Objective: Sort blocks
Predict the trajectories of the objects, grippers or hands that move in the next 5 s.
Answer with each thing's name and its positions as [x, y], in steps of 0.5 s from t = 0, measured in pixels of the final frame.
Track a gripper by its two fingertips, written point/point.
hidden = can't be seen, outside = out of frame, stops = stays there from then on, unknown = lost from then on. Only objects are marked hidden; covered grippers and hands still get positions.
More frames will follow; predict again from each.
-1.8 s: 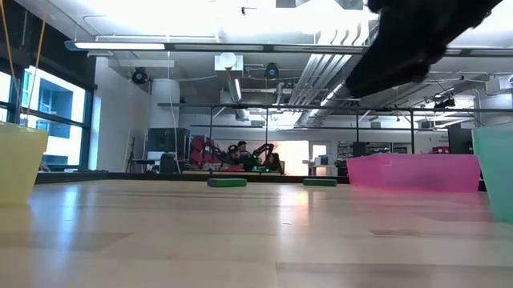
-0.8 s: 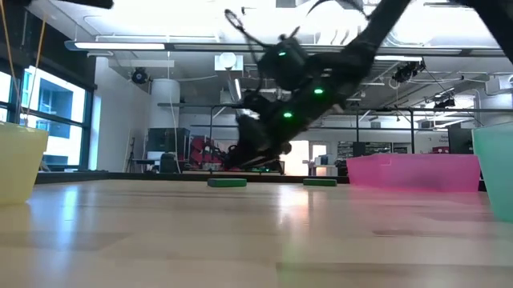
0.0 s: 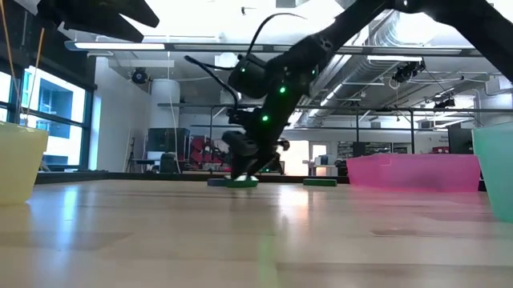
green block: [241, 183] [262, 185] [275, 186] [299, 172] [354, 145] [394, 137] hidden hidden hidden hidden hidden
robot's left gripper: [144, 38]/[157, 24] [145, 37]/[158, 22] [145, 37]/[158, 22] [145, 37]/[158, 22] [148, 36]/[161, 23] [158, 44]/[173, 35] [158, 51]/[172, 44] [156, 53]/[170, 46] [156, 53]/[170, 46] [156, 53]/[170, 46] [154, 58]/[167, 51]
robot's right gripper: [236, 184]/[251, 180] [286, 158]/[285, 152] [290, 185]/[285, 181] [310, 202]/[309, 201] [374, 136]/[377, 137] [408, 148]/[412, 149] [415, 186]/[422, 186] [385, 140]/[397, 141] [322, 126]/[331, 128] [312, 165]/[320, 163] [310, 175]/[316, 173]

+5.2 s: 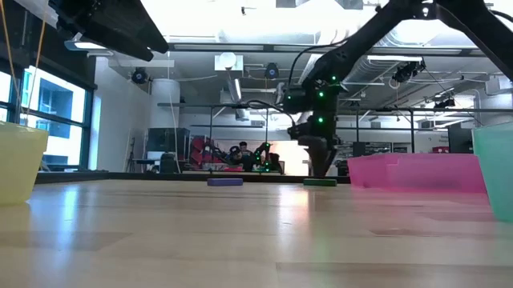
green block: [320, 182] [319, 183] [318, 183] [317, 183] [316, 183] [315, 159] [333, 117] [363, 108] hidden hidden hidden
robot's left gripper: [154, 58]/[167, 51] [154, 56]/[167, 48] [152, 54]/[164, 45] [152, 54]/[164, 45] [152, 54]/[164, 45] [152, 54]/[164, 45] [152, 54]/[164, 45] [149, 51]/[161, 41] stops
robot's right gripper: [317, 176]/[322, 174] [319, 180]/[323, 180] [325, 180]/[328, 180] [314, 175]/[318, 175] [318, 187]/[320, 184] [313, 177]/[313, 176] [329, 103]/[330, 103] [375, 134]/[377, 134] [401, 176]/[404, 176] [395, 180]/[401, 181] [381, 134]/[390, 137]

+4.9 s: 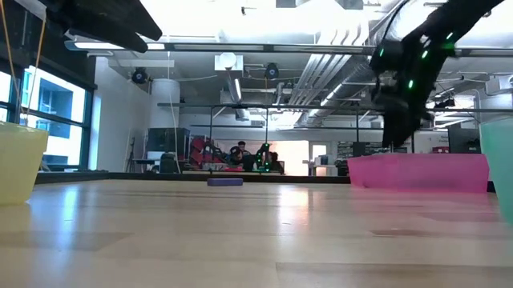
purple block: [225, 182] [225, 182] [225, 182] [225, 182] [225, 182] [227, 182] [231, 121] [235, 61] hidden hidden hidden
robot's left gripper: [149, 49]/[161, 38] [168, 63]/[184, 55] [197, 86]/[215, 85] [226, 125]/[241, 128] [223, 161]/[242, 165] [223, 186]/[242, 189] [233, 188]/[238, 190] [248, 108]/[253, 108] outside outside outside
robot's right gripper: [386, 151]/[395, 152] [371, 86]/[376, 98] [377, 58]/[373, 76] [357, 29]/[352, 47] [363, 25]/[357, 48] [362, 23]/[357, 47] [362, 24]/[356, 47] [362, 23]/[356, 46] [361, 18]/[355, 43] [361, 18]/[355, 42] [350, 24]/[347, 46]

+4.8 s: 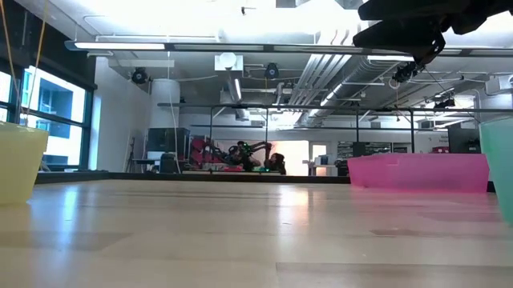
robot's left gripper: outside outside [71, 56]/[72, 24] [169, 42]/[169, 30] [152, 61]/[152, 55] [138, 68]/[137, 65] [134, 83]/[132, 80] [134, 85]/[132, 83] [133, 78]/[131, 75] [132, 65]/[131, 62] [133, 66]/[131, 63]
robot's right gripper: [359, 19]/[353, 42] [360, 14]/[355, 39] outside/[436, 27] [414, 17]/[395, 42] [416, 30]/[396, 50] [428, 31]/[405, 50] [402, 80]/[391, 92] [392, 97]/[389, 111] [400, 74]/[393, 92] [402, 67]/[394, 85] [402, 68]/[394, 86]

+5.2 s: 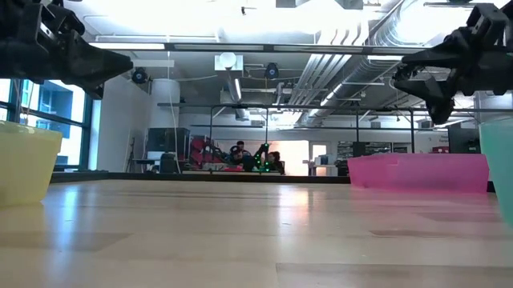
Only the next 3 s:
robot's right gripper: [401, 66]/[394, 86] [412, 72]/[398, 82] [410, 85]/[396, 97] stops

